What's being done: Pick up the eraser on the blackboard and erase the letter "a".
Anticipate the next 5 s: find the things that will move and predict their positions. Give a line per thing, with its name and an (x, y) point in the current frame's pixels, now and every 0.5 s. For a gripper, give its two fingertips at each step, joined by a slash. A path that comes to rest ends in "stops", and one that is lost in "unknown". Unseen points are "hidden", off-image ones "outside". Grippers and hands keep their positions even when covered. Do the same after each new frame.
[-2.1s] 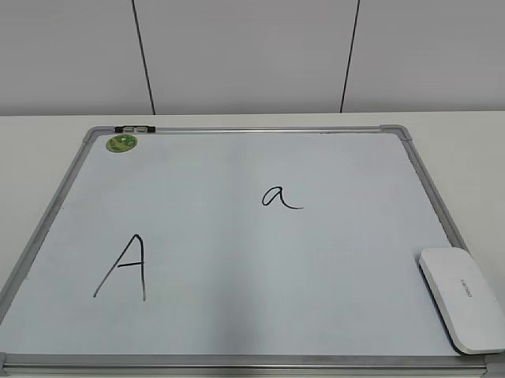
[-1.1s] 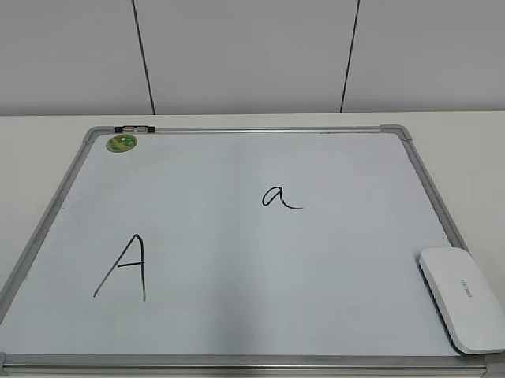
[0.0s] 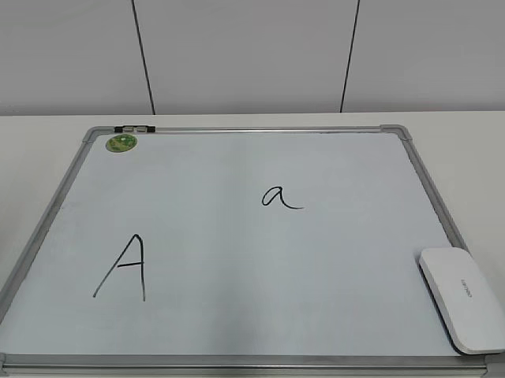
robot's left gripper: outside outside/(16, 132) (16, 156)/(59, 160) (49, 172)/(81, 173) (70, 193)/(93, 192) (62, 188)/(82, 186) (70, 193)/(87, 190) (73, 200)/(86, 197) (77, 201)/(85, 199) (79, 199)/(80, 199) (78, 200)/(80, 199)

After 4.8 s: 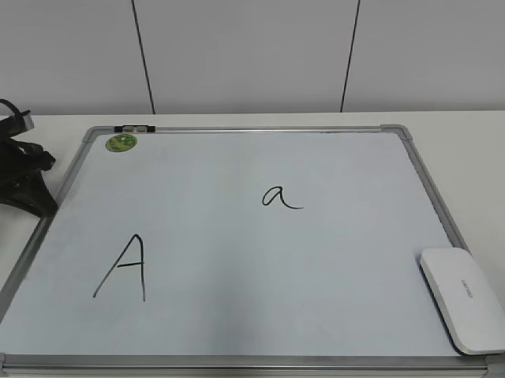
white board eraser: (463, 300) (463, 300) (463, 300) (463, 300) (463, 300) (463, 300) (463, 300) (444, 272) (407, 218) (369, 178) (324, 183)
robot's right gripper: outside outside outside (468, 286)/outside (446, 297)/(500, 293) (435, 302)/(487, 299) (437, 304)/(481, 301) (441, 292)/(486, 290) (408, 218)/(450, 211) (343, 182)/(377, 174) (303, 185)/(332, 177)

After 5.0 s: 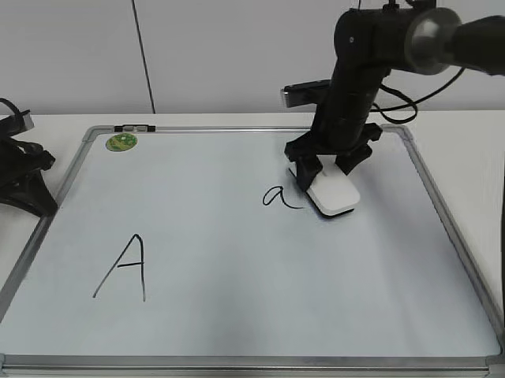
white board eraser: (324, 183) (313, 186) (286, 196) (261, 204) (307, 172) (333, 111) (412, 154) (442, 209) (433, 206) (425, 204) (421, 202)
robot's right gripper: (303, 185)/(332, 177) (292, 191)/(320, 182) (240, 211)/(267, 196) (244, 205)/(271, 191) (289, 184)/(316, 173) (310, 110)/(343, 100) (385, 158)/(424, 151) (414, 205)/(455, 204) (406, 208)/(446, 209) (401, 201)/(438, 200) (397, 202)/(435, 201)

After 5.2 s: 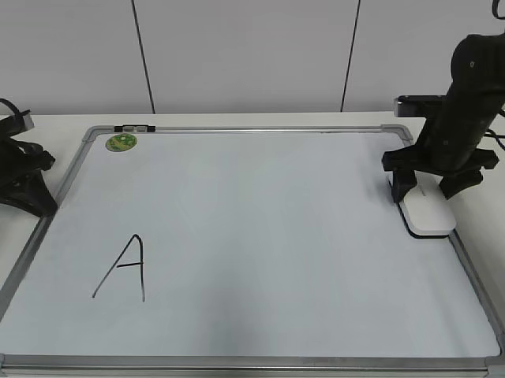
robot's left gripper: (77, 200)/(81, 199) (70, 174)/(89, 170) (20, 73)/(43, 70) outside outside outside outside stops
robot's right gripper: (396, 197)/(437, 196) (407, 152)/(449, 149) (414, 74)/(459, 71) outside outside outside stops

